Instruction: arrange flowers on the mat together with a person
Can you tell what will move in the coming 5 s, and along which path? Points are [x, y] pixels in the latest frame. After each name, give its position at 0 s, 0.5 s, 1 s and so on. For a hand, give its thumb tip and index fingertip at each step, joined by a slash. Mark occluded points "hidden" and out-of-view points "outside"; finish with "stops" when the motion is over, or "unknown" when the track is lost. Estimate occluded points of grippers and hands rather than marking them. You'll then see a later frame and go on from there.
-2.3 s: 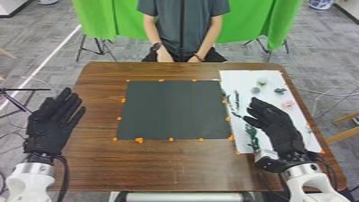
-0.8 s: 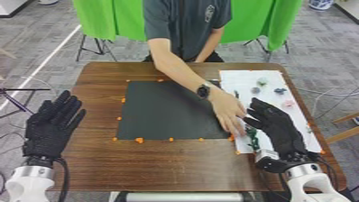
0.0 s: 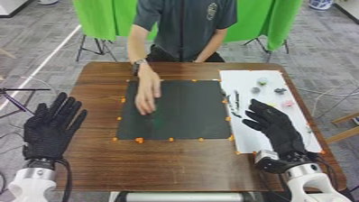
green leafy sprig: [157, 117] [140, 123] [144, 123] [141, 123] stops
thin branching sprig with buds: [295, 135] [295, 135] [295, 135] [295, 135] [295, 135] [295, 135] [295, 135] [295, 135] [295, 136] [292, 134] [278, 121]
right robot hand: [243, 121]/[246, 112] [242, 122]/[245, 114] [243, 122]/[245, 114] [243, 122]/[246, 114] [245, 122]/[246, 114] [270, 113]/[273, 105] [292, 120]/[306, 109] [306, 128]/[329, 116] [296, 139]/[312, 129] [294, 142]/[305, 135] [280, 130]/[288, 127]
human hand on the left: [158, 95]/[154, 111] [142, 107]/[140, 118] [147, 108]/[143, 118] [148, 108]/[142, 118] [151, 72]/[145, 82] [153, 60]/[149, 64] stops

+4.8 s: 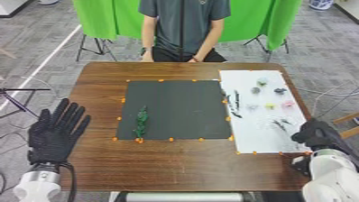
thin branching sprig with buds: [288, 130] [254, 111] [199, 102] [177, 114] [165, 124] stops
dark green forked stem: [232, 104] [232, 104] [232, 104] [232, 104] [232, 104] [232, 104] [232, 104] [232, 104] [232, 104] [232, 104] [221, 110]
left robot hand: [45, 110]/[66, 99] [50, 109]/[71, 99] [58, 108]/[78, 98] [64, 106]/[83, 97] [67, 106]/[86, 98] [68, 106]/[87, 98] [64, 106]/[83, 98] [60, 107]/[79, 98] [54, 107]/[73, 97] [39, 103]/[59, 93] [33, 102]/[53, 91]
right robot hand: [292, 137]/[300, 134] [256, 119]/[264, 116] [204, 110]/[210, 106] [180, 120]/[185, 115] [167, 129]/[171, 123] [165, 129]/[169, 120] [171, 120]/[178, 112] [176, 111]/[187, 103] [190, 101]/[202, 95] [236, 92]/[242, 83] [257, 92]/[261, 82]
human hand on the left: [153, 60]/[149, 64] [153, 60]/[149, 64] [153, 60]/[149, 64] [153, 60]/[149, 64] [153, 60]/[149, 64] [153, 60]/[149, 64] [153, 60]/[149, 64] [153, 60]/[149, 64] [159, 61]/[156, 66] [193, 68]/[191, 73] [204, 84]/[203, 90]

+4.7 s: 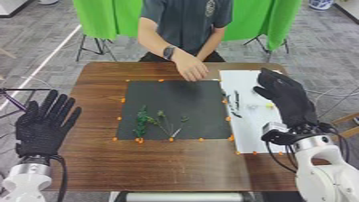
dark green forked stem: [232, 104] [214, 113] [199, 122] stops
white flower: [253, 107] [253, 107] [253, 107] [253, 107] [253, 107] [253, 107] [253, 107] [253, 107] [232, 102] [187, 95] [154, 107]
left robot hand: [34, 102]/[54, 91] [32, 102]/[52, 92] [31, 103]/[51, 92] [33, 105]/[54, 93] [37, 106]/[57, 95] [40, 107]/[60, 96] [42, 108]/[63, 97] [44, 109]/[64, 98] [45, 109]/[65, 99] [46, 109]/[66, 99] [49, 109]/[68, 100]
right robot hand: [254, 89]/[259, 78] [259, 95]/[263, 84] [262, 99]/[266, 89] [261, 100]/[264, 91] [262, 103]/[265, 87] [259, 105]/[262, 89] [254, 111]/[256, 97] [249, 115]/[251, 104] [231, 108]/[231, 98] [188, 98]/[187, 89] [153, 108]/[151, 99]
human hand on the left: [207, 70]/[205, 76] [202, 94]/[201, 99] [197, 112]/[196, 118] [187, 97]/[185, 103] [153, 43]/[150, 49] [155, 57]/[152, 61] [154, 60]/[151, 64] stops

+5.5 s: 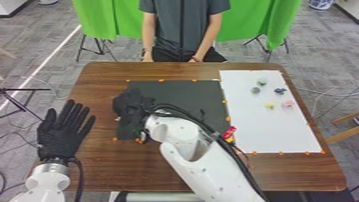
white flower: [121, 118] [126, 122] stops
yellow flower: [270, 106] [270, 106] [270, 106] [270, 106] [270, 106] [270, 106] hidden hidden hidden hidden [155, 94]
left robot hand: [52, 109]/[71, 100] [59, 105]/[77, 98] [57, 106]/[76, 98] [54, 108]/[73, 99] [50, 111]/[69, 102] [45, 114]/[65, 104] [37, 113]/[57, 103] [33, 111]/[52, 102] [33, 112]/[53, 103] [31, 114]/[52, 104] [30, 114]/[50, 104]
right robot hand: [119, 117]/[114, 109] [123, 123]/[118, 111] [130, 123]/[125, 110] [137, 121]/[133, 108] [149, 108]/[154, 91] [184, 79]/[193, 61] [237, 86]/[239, 74] [255, 99]/[258, 90] [261, 100]/[264, 90] [259, 100]/[261, 92] [258, 101]/[260, 93]
human hand on the left: [153, 60]/[149, 64] [153, 60]/[149, 64] [153, 60]/[149, 64] [153, 60]/[149, 64] [153, 60]/[149, 64] [153, 60]/[149, 64] [153, 60]/[149, 64] [160, 55]/[158, 60] [214, 69]/[214, 77] [262, 89]/[265, 99] [177, 90]/[176, 95]

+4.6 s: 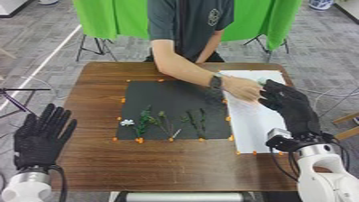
yellow flower: hidden [155, 94] [144, 100] stops
pink flower: hidden hidden hidden hidden [288, 104] [288, 104] [286, 106] [274, 105] [217, 104] [149, 103] [150, 110]
left robot hand: [31, 114]/[51, 104] [30, 114]/[50, 104] [32, 113]/[52, 103] [36, 113]/[56, 103] [42, 114]/[63, 104] [50, 115]/[70, 105] [53, 115]/[73, 105] [53, 116]/[74, 106] [56, 115]/[76, 106] [60, 113]/[79, 105] [63, 109]/[83, 101]
right robot hand: [259, 100]/[260, 92] [258, 101]/[260, 93] [268, 99]/[266, 85] [278, 102]/[286, 84] [286, 103]/[300, 86] [290, 111]/[303, 96] [286, 112]/[289, 102] [275, 110]/[278, 102] [220, 108]/[222, 99] [155, 105]/[154, 95] [155, 113]/[152, 103]
human hand on the left: [263, 89]/[267, 99] [155, 90]/[153, 94] [145, 70]/[140, 77] [150, 63]/[146, 68] [152, 59]/[148, 64] stops

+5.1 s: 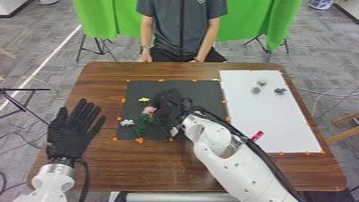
round blue-grey flower: [256, 90] [256, 90] [256, 90] [256, 90] hidden hidden [248, 92] [211, 103] [174, 113] stops
left robot hand: [63, 108]/[84, 100] [59, 110]/[80, 102] [59, 108]/[79, 99] [53, 107]/[72, 98] [38, 105]/[58, 95] [32, 104]/[53, 94] [32, 104]/[54, 93] [34, 105]/[55, 95] [35, 107]/[56, 97] [38, 107]/[58, 97] [40, 107]/[61, 98]
right robot hand: [155, 114]/[152, 104] [160, 114]/[156, 99] [167, 100]/[166, 84] [187, 81]/[189, 66] [226, 76]/[225, 67] [244, 98]/[247, 90] [253, 102]/[255, 94] [252, 103]/[254, 95] [251, 104]/[252, 95] [255, 103]/[258, 94] [266, 96]/[271, 82]
human hand on the left: [151, 59]/[148, 64] [151, 59]/[148, 64] [151, 59]/[148, 64] [151, 59]/[148, 64] [151, 59]/[148, 64] [163, 58]/[159, 63] [200, 60]/[199, 67] [189, 84]/[190, 91] [178, 109]/[182, 115] [172, 50]/[169, 57] [170, 56]/[167, 61]

